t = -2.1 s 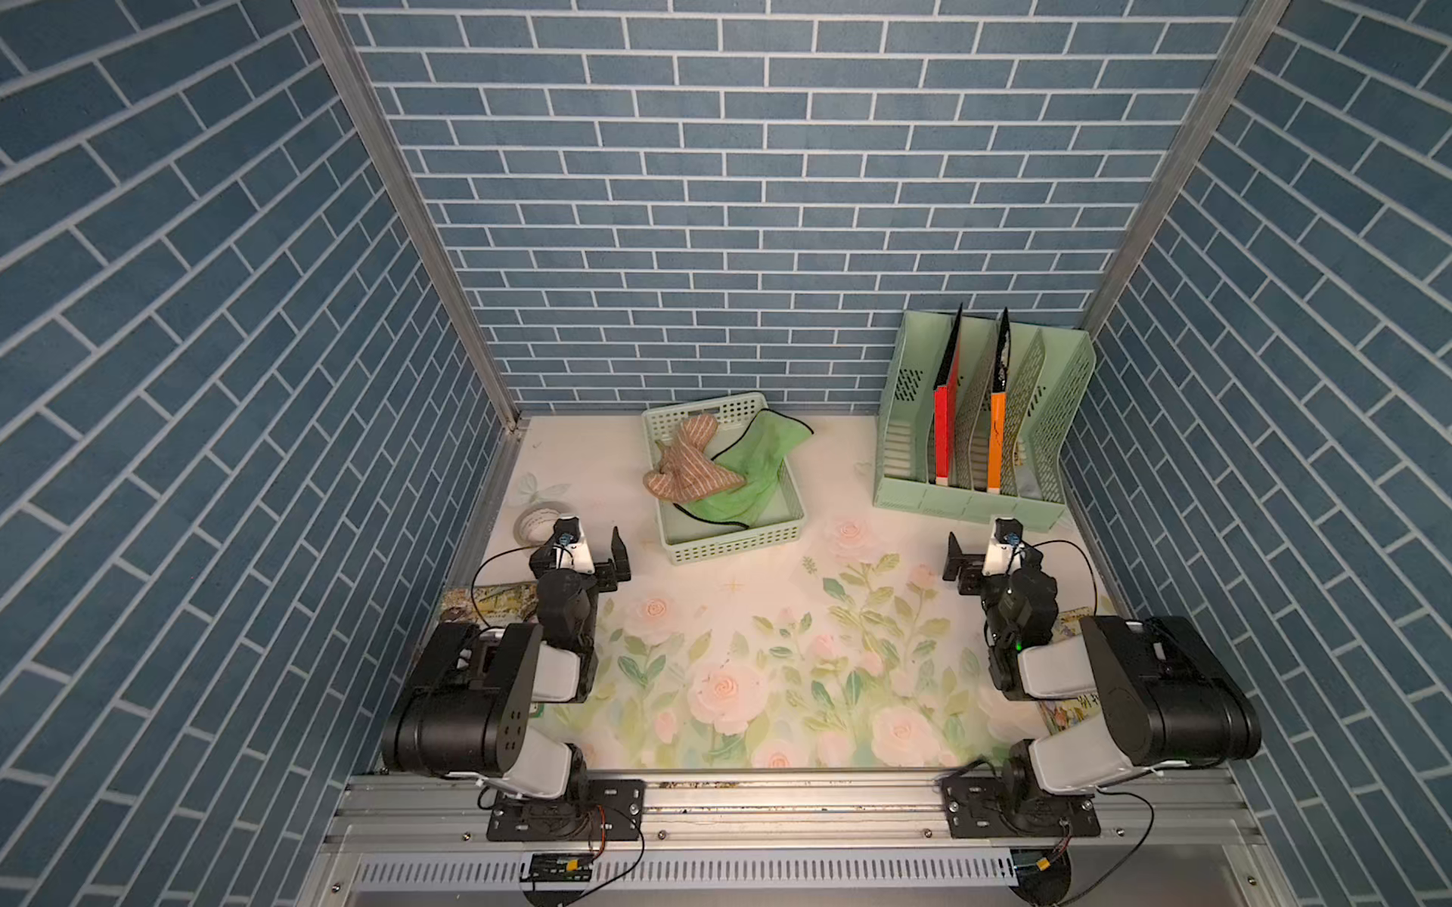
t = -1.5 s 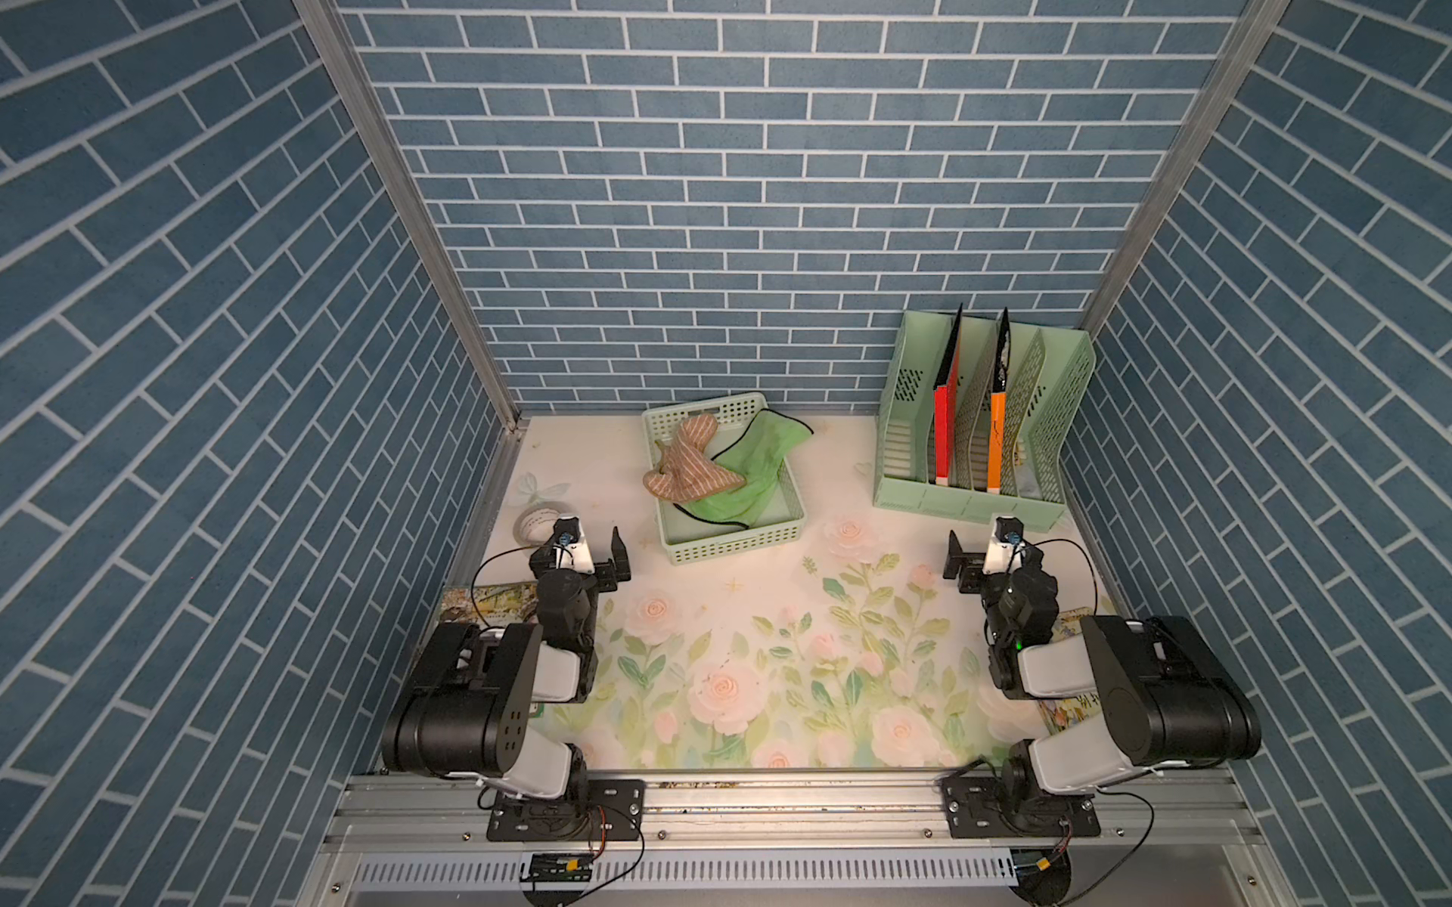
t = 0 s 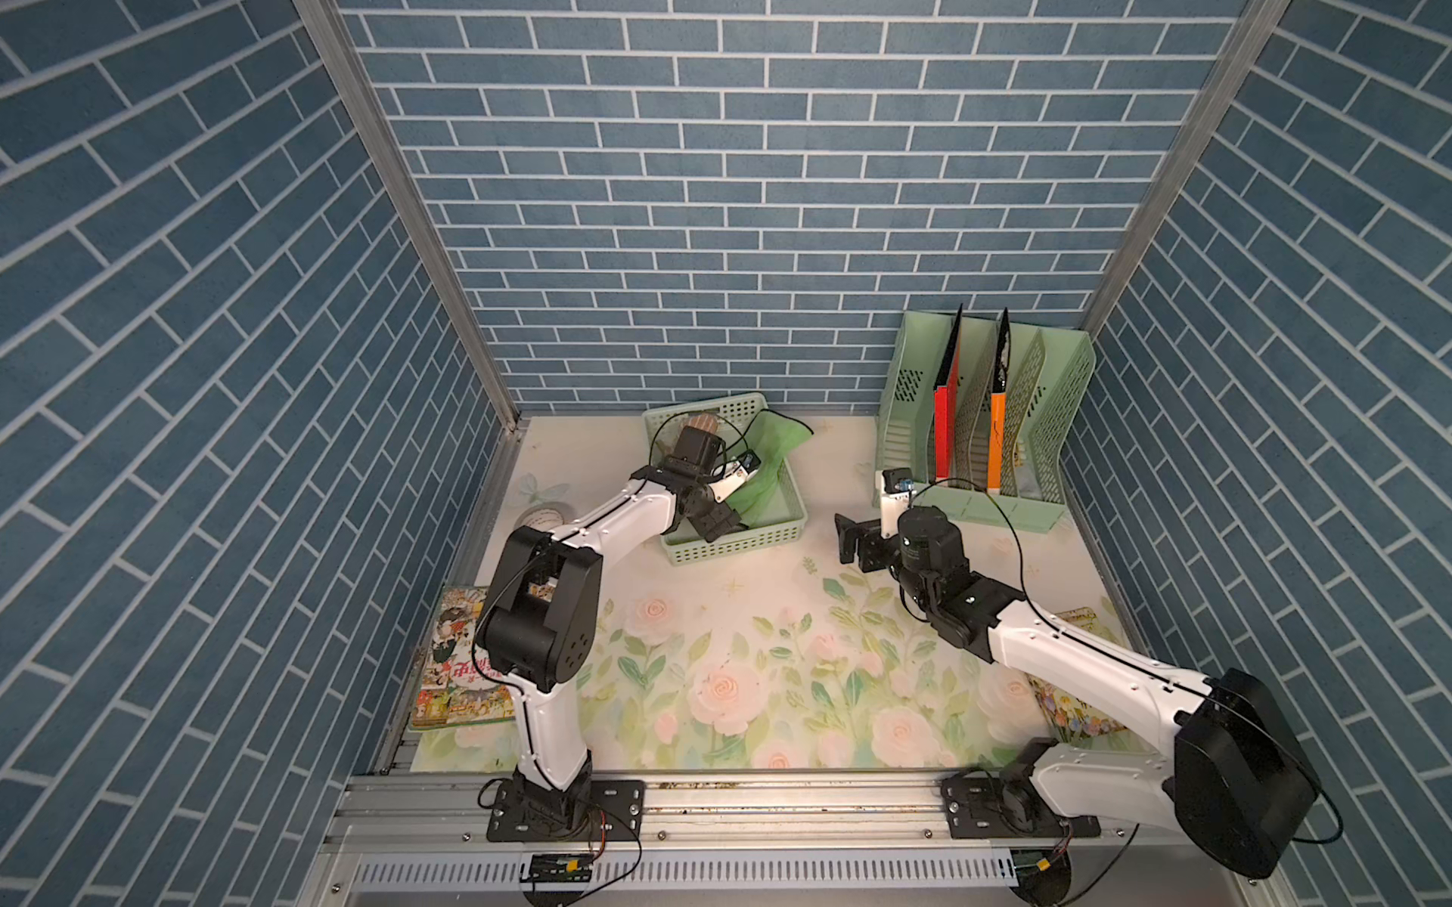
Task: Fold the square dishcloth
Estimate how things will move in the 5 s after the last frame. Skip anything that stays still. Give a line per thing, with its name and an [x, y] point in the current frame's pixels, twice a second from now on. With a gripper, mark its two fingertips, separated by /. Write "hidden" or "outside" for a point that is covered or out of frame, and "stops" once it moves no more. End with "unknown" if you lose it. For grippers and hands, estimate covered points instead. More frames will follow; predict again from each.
brown striped dishcloth: [690, 465] [690, 465] [695, 470] [708, 511] [728, 581] [728, 593] [735, 598] [753, 604] [765, 611] [774, 617] [779, 616]
robot's left gripper: [700, 484]/[726, 519] [689, 486]/[700, 504] [680, 446]/[681, 447] [692, 450]/[694, 452] [717, 525]/[718, 527] [711, 549]/[713, 551] [707, 554]/[717, 572] [713, 601]/[727, 630] [718, 632]/[729, 661] [740, 635]/[747, 661] [738, 643]/[739, 648]
robot's right gripper: [838, 516]/[893, 506] [843, 523]/[898, 512] [851, 525]/[906, 515] [858, 526]/[917, 517] [777, 605]/[823, 565] [749, 601]/[784, 562] [751, 589]/[752, 587] [782, 565]/[783, 564] [799, 556]/[799, 555] stops

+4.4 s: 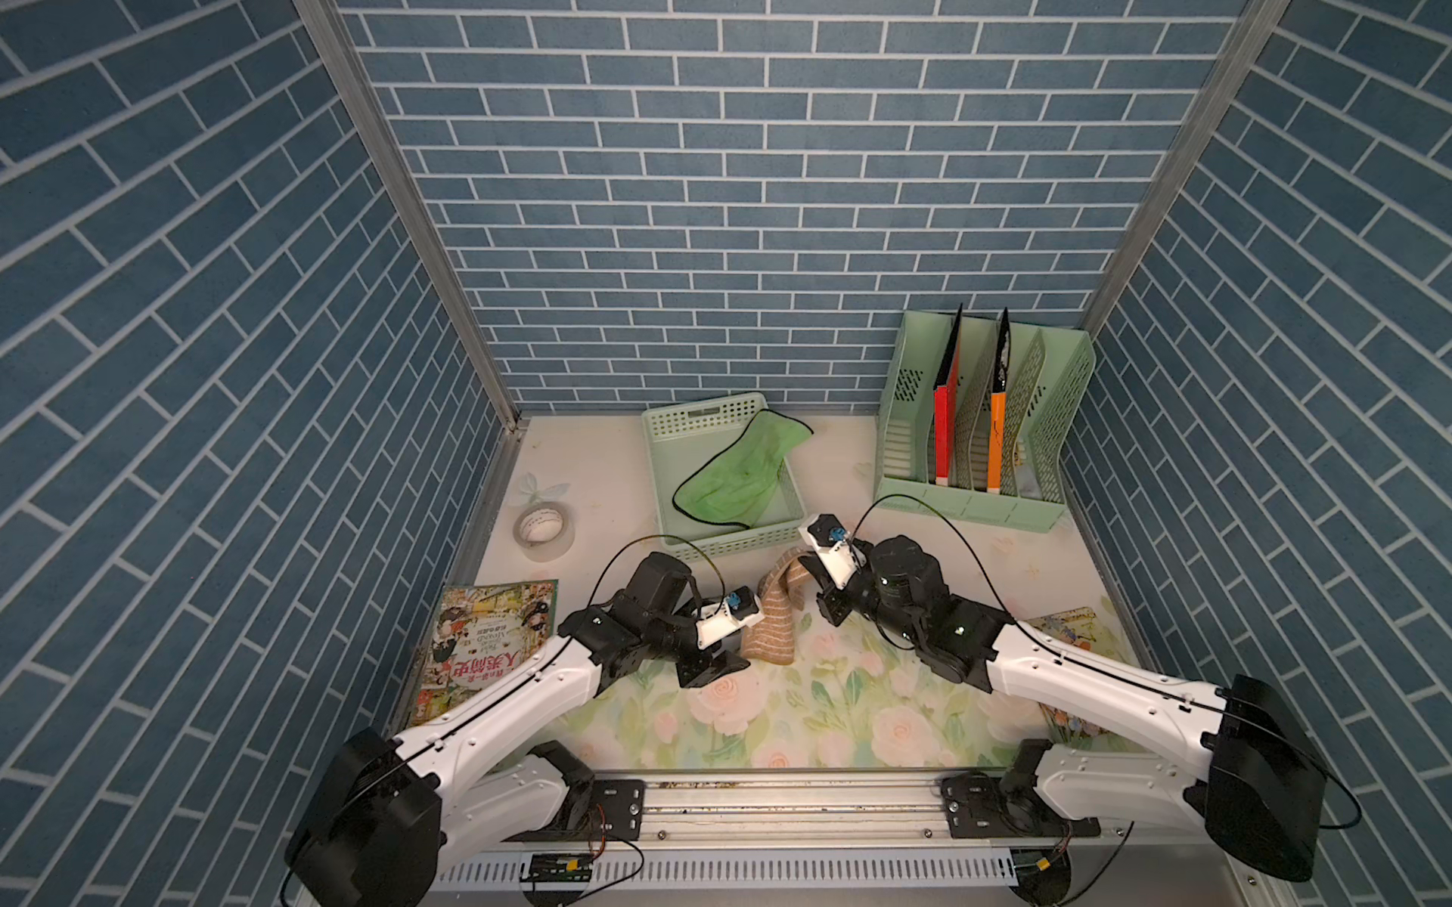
brown striped dishcloth: [774, 617] [778, 616] [782, 615] [781, 596] [779, 572] [759, 531] [737, 587] [731, 641] [734, 653] [734, 636] [728, 616]
robot's left gripper: [738, 633]/[747, 664] [734, 637]/[738, 650] [741, 630]/[746, 661] [753, 633]/[757, 660] [742, 605]/[742, 607] [706, 488]/[707, 491] [672, 615]/[673, 617] [653, 685]/[652, 687] [657, 690]/[656, 693] [669, 628]/[669, 631] [661, 606]/[661, 609]
robot's right gripper: [800, 556]/[801, 555] [806, 552]/[807, 551] [809, 554]/[810, 554] [809, 555]/[810, 554] [814, 552]/[815, 551] [828, 504]/[829, 504] [813, 601]/[813, 600] [791, 696]/[791, 695] [795, 683]/[795, 682] [791, 638]/[791, 637] [787, 610]/[790, 607]

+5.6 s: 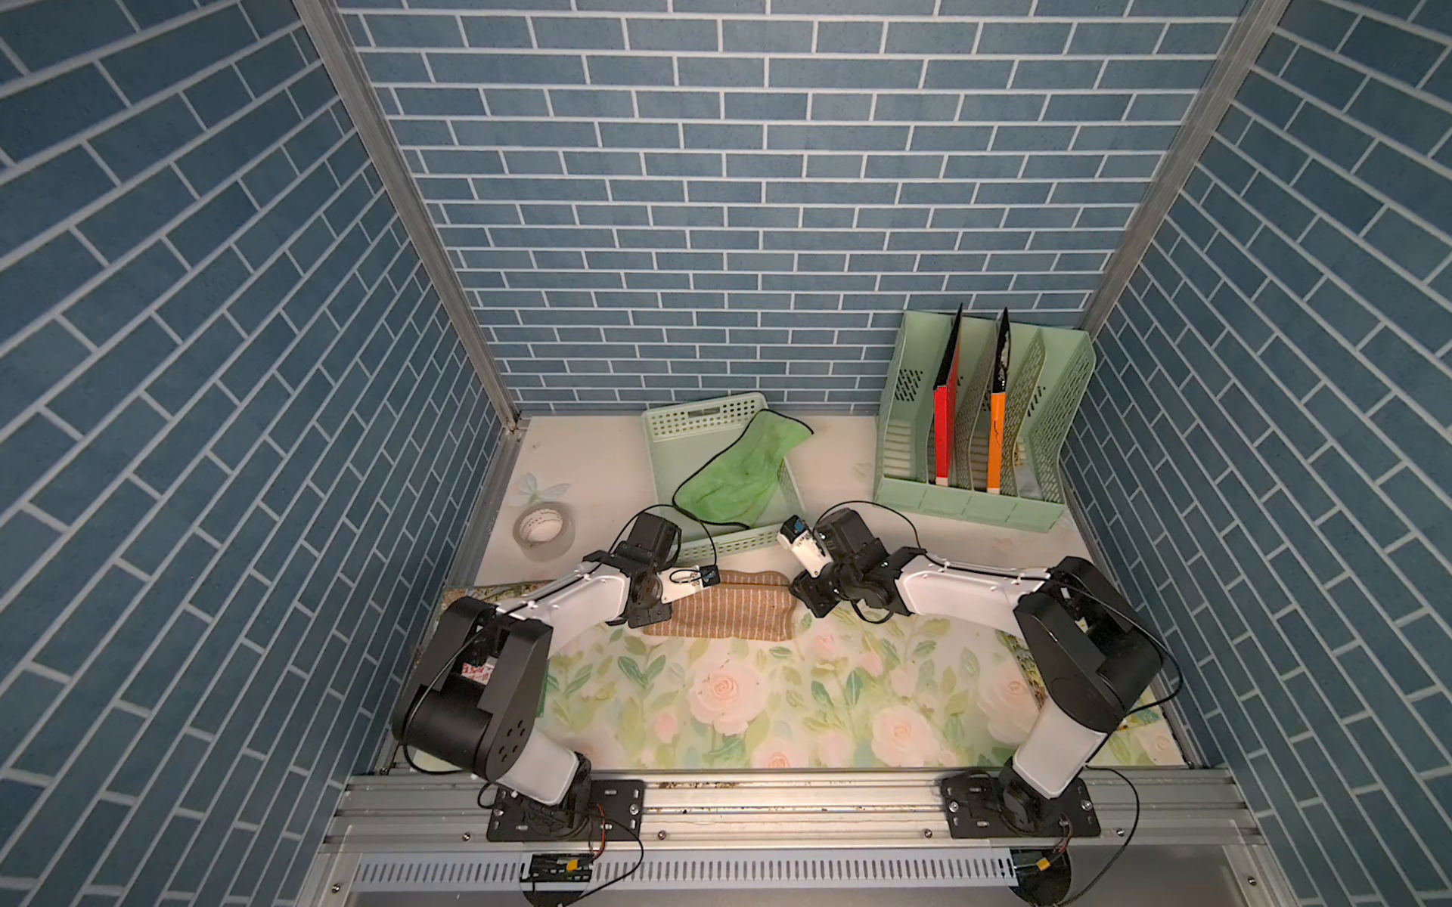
brown striped dishcloth: [719, 605] [717, 603] [714, 601] [712, 598] [710, 597] [716, 602] [728, 614] [747, 632] [779, 653] [794, 654] [798, 650]
robot's left gripper: [652, 591]/[653, 597] [647, 590]/[649, 597] [646, 591]/[648, 598] [634, 577]/[638, 591] [633, 538]/[650, 582] [643, 581]/[655, 617] [671, 601]/[677, 644] [660, 602]/[668, 643] [709, 571]/[717, 607] [733, 533]/[742, 576] [745, 671]/[733, 718]
robot's right gripper: [791, 590]/[802, 580] [778, 589]/[796, 579] [778, 594]/[779, 594] [772, 575]/[772, 574] [763, 568]/[776, 562] [747, 610]/[751, 608] [785, 652]/[789, 650] [763, 613]/[766, 611] [808, 682]/[809, 682] [805, 683]/[813, 679] [774, 613]/[778, 613]

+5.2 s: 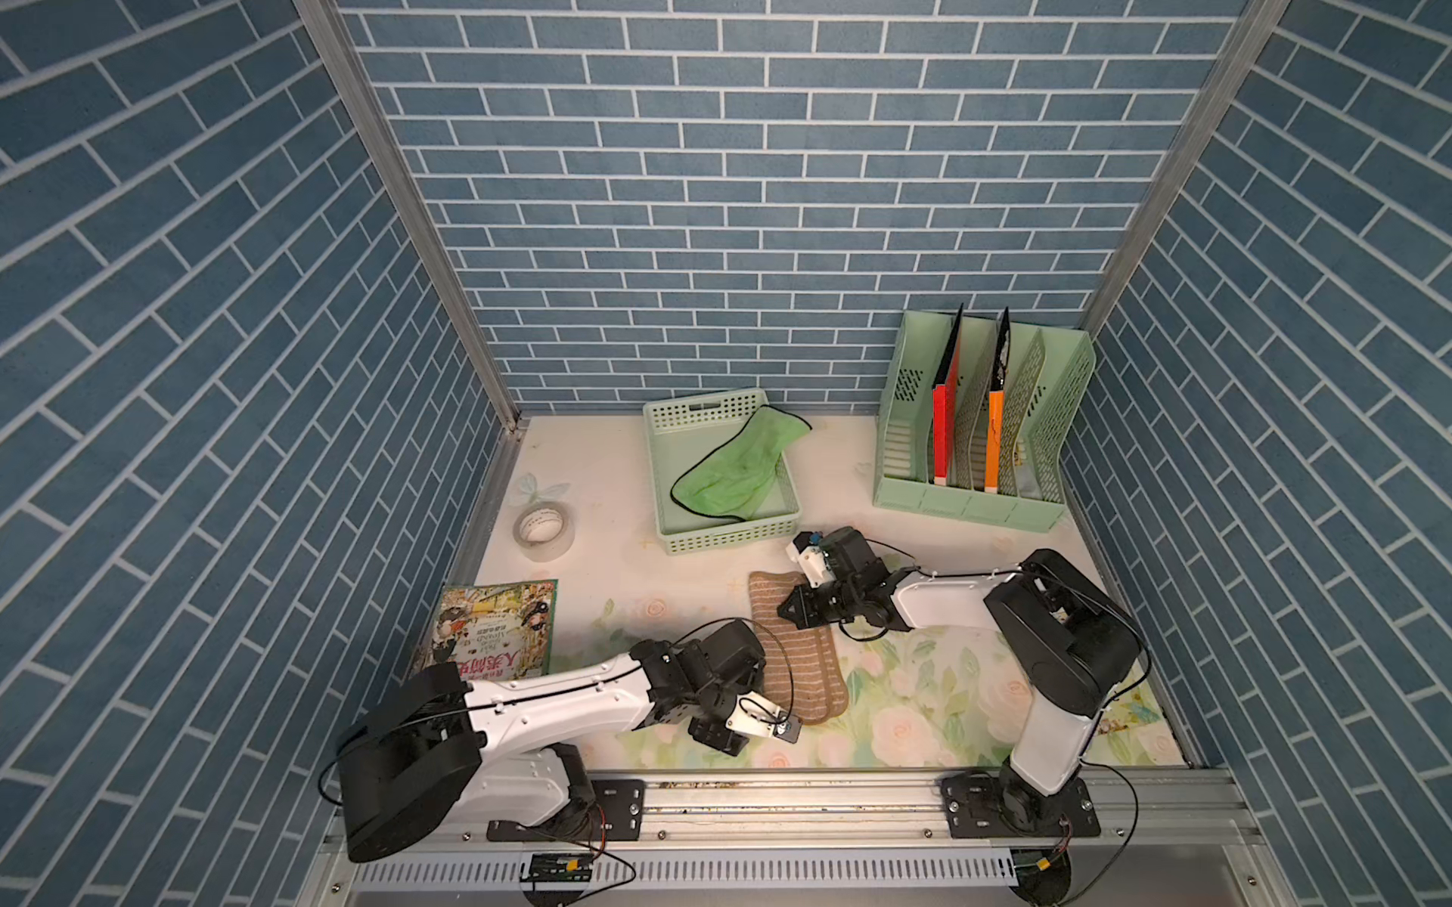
brown striped dishcloth: [799, 649] [800, 646] [801, 644] [801, 628] [805, 618] [803, 616] [801, 614] [801, 611] [801, 608] [798, 602] [791, 594]
robot's left gripper: [759, 693]/[745, 738] [778, 703]/[767, 735] [775, 699]/[775, 703] [778, 648]/[777, 652] [769, 625]/[769, 628] [764, 626]/[764, 629] [761, 630]/[761, 633] [760, 630]/[760, 632] [765, 620]/[765, 623] [755, 588]/[757, 628] [728, 575]/[732, 614]
robot's right gripper: [778, 612]/[781, 612] [780, 613]/[781, 613] [784, 613]/[785, 613] [784, 605]/[789, 603] [818, 626]/[846, 599] [783, 700]/[807, 647] [788, 690]/[810, 644] [777, 666]/[800, 626] [776, 670]/[794, 630] [794, 628]/[794, 627] [800, 593]/[801, 592]

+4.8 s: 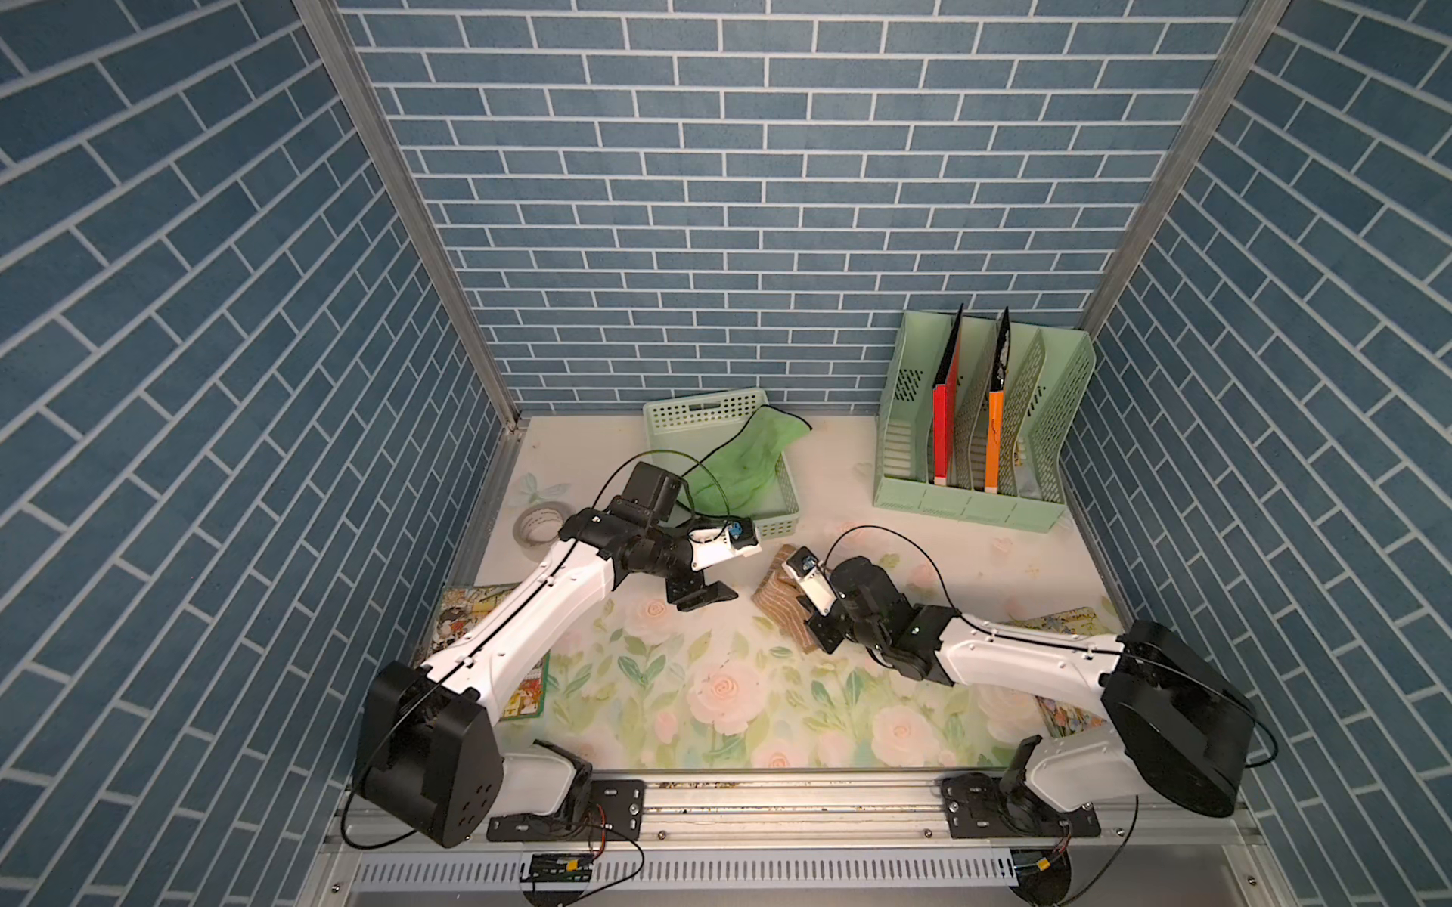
brown striped dishcloth: [794, 596] [787, 590] [790, 588] [792, 586] [794, 584] [794, 579] [796, 578] [873, 562] [896, 557] stops
robot's left gripper: [728, 553]/[734, 595] [748, 593]/[749, 629] [765, 573]/[769, 601] [761, 579]/[765, 602] [762, 566]/[767, 590] [717, 536]/[726, 564] [692, 531]/[706, 562] [683, 528]/[698, 557] [692, 482]/[713, 508] [757, 457]/[778, 476] [766, 465]/[767, 465]
robot's right gripper: [800, 599]/[800, 598] [795, 590]/[796, 589] [790, 585]/[792, 585] [799, 568]/[821, 555] [794, 600]/[801, 598] [810, 592]/[817, 591] [774, 590]/[781, 589] [859, 568]/[865, 569] [891, 518]/[912, 523] [895, 529]/[921, 530] [876, 538]/[894, 537]

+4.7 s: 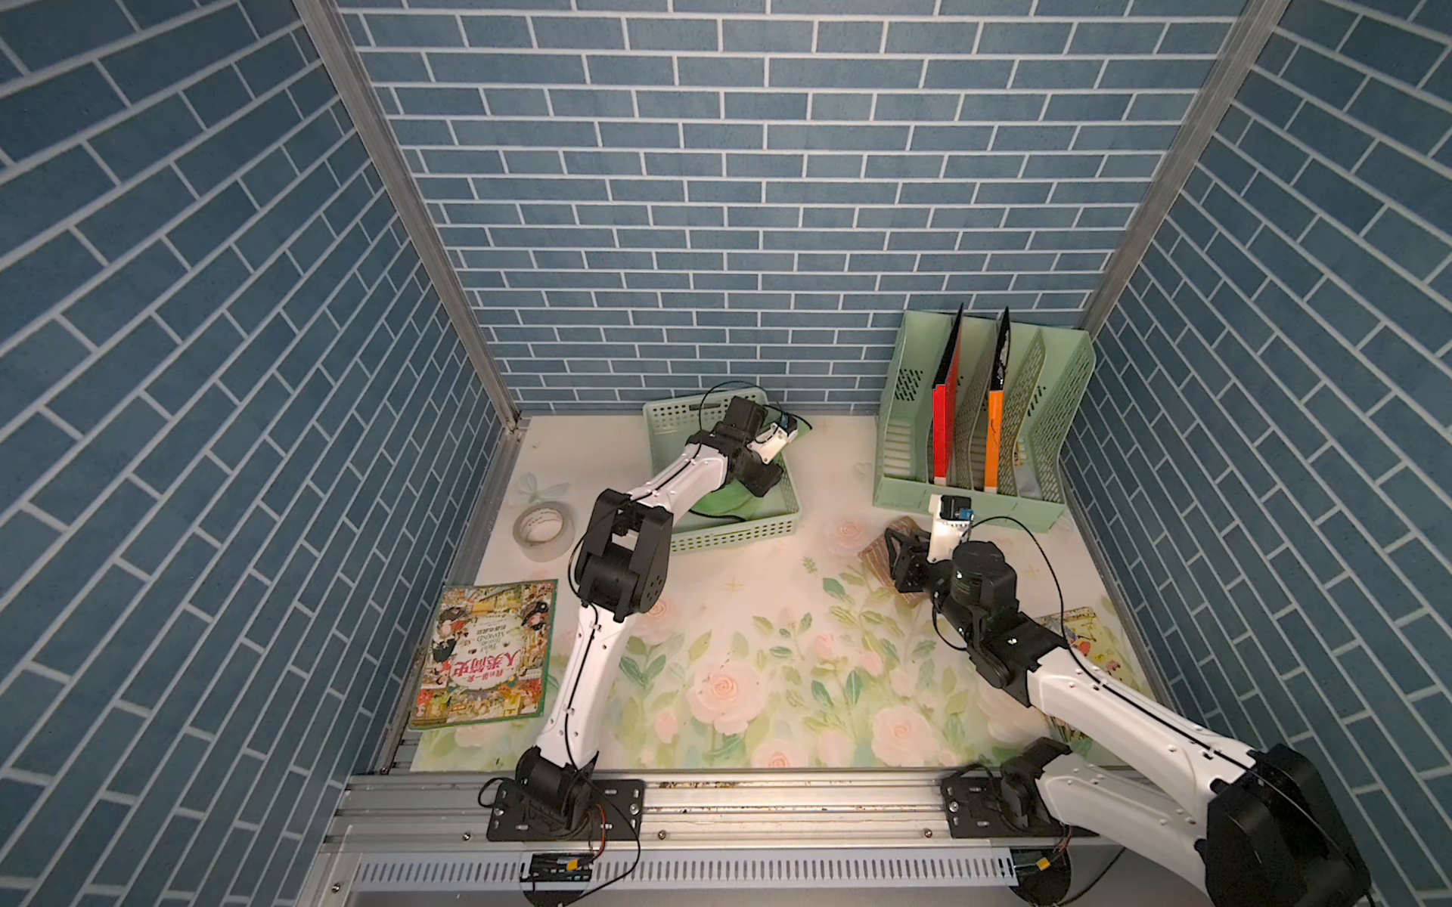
green and grey cloth: [740, 467] [746, 498] [752, 529] [735, 663] [735, 692] [735, 692] [735, 691] [737, 686] stops
robot's left gripper: [760, 464]/[776, 478] [757, 470]/[758, 472] [742, 456]/[743, 459] [740, 631]/[740, 635] [729, 585]/[736, 631] [729, 743]/[716, 779] [744, 752]/[732, 783] [745, 739]/[744, 743] [721, 665]/[721, 669] [709, 654]/[709, 658] [705, 648]/[705, 652]
robot's right gripper: [887, 532]/[910, 532] [874, 535]/[889, 534] [886, 538]/[899, 536] [888, 554]/[901, 552] [855, 588]/[874, 584] [825, 641]/[846, 633] [823, 640]/[844, 631] [819, 639]/[840, 631] [791, 670]/[816, 650] [778, 707]/[801, 681] [764, 712]/[786, 680]

